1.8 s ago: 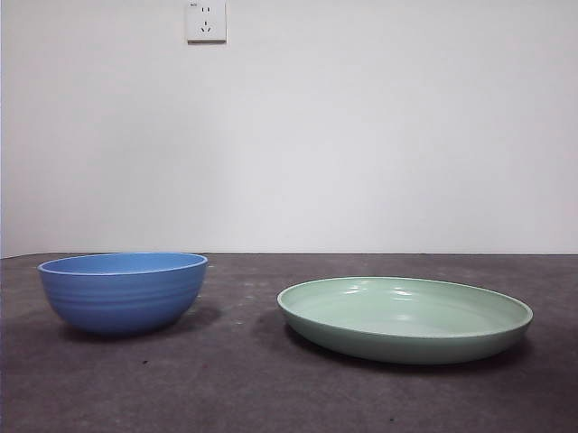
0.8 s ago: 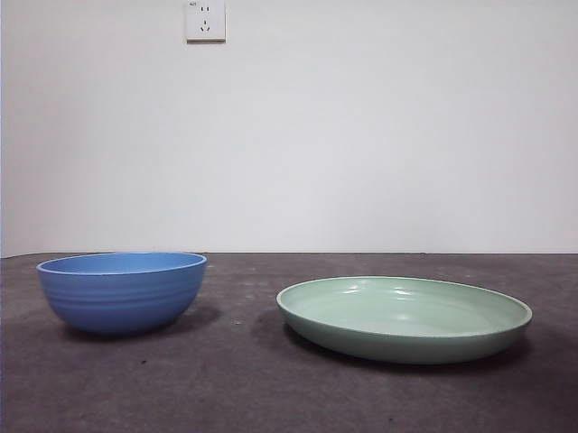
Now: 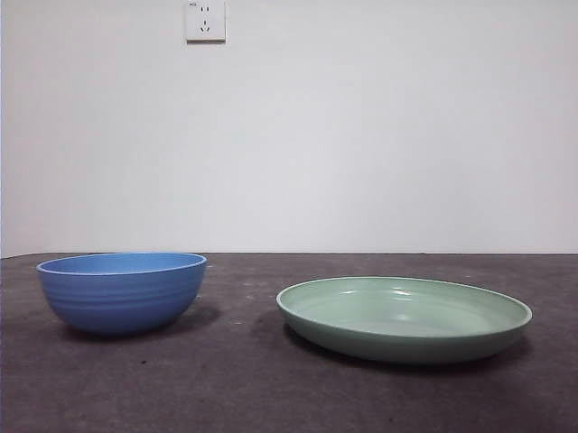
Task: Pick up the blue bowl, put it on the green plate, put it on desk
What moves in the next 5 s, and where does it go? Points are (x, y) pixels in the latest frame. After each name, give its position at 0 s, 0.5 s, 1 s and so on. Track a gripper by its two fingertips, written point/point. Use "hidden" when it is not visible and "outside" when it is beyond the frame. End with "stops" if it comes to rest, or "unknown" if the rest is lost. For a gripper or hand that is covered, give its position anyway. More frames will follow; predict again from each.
left gripper: outside outside outside outside outside outside (1, 96)/(82, 16) (4, 202)/(91, 142) (18, 285)/(98, 246) (42, 290)/(80, 271) (48, 287)/(63, 279)

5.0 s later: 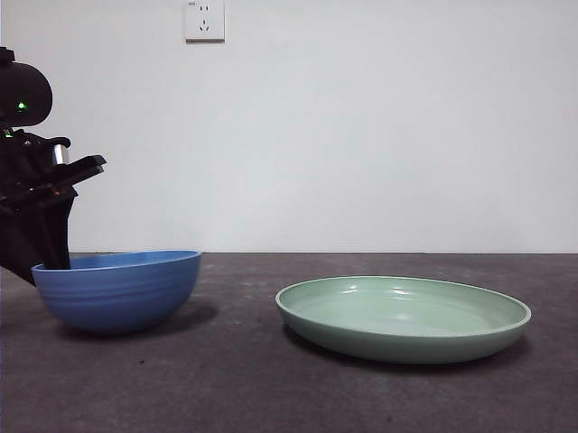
blue bowl: (117, 291) (152, 210) (318, 184) (403, 258) (411, 273) (398, 283) (390, 290) stops
left gripper: (47, 290)/(61, 282) (85, 212)/(94, 205) (246, 191)/(255, 184) (326, 249)/(335, 244) (333, 255)/(343, 252) (312, 255)/(359, 247) (278, 227)/(353, 216) (244, 180)/(325, 170) outside outside outside
right gripper: outside outside outside outside outside outside outside outside outside (500, 156)/(576, 181) (485, 245)/(561, 273)

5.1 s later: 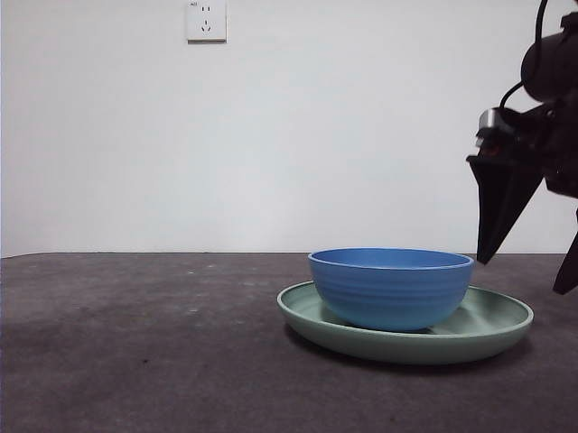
blue bowl: (390, 290) (390, 290) (389, 290) (370, 277) (273, 219) (240, 246) (244, 285) (247, 291) stops
green plate: (405, 320) (405, 320) (402, 322) (387, 309) (280, 251) (244, 276) (249, 316) (253, 323) stops
right gripper: (482, 263)/(558, 292) (483, 301)/(532, 320) (491, 322)/(506, 320) (474, 297)/(489, 295) (376, 248)/(390, 248) (346, 272)/(358, 272) (350, 310)/(364, 308) (327, 300)/(379, 325) outside outside outside

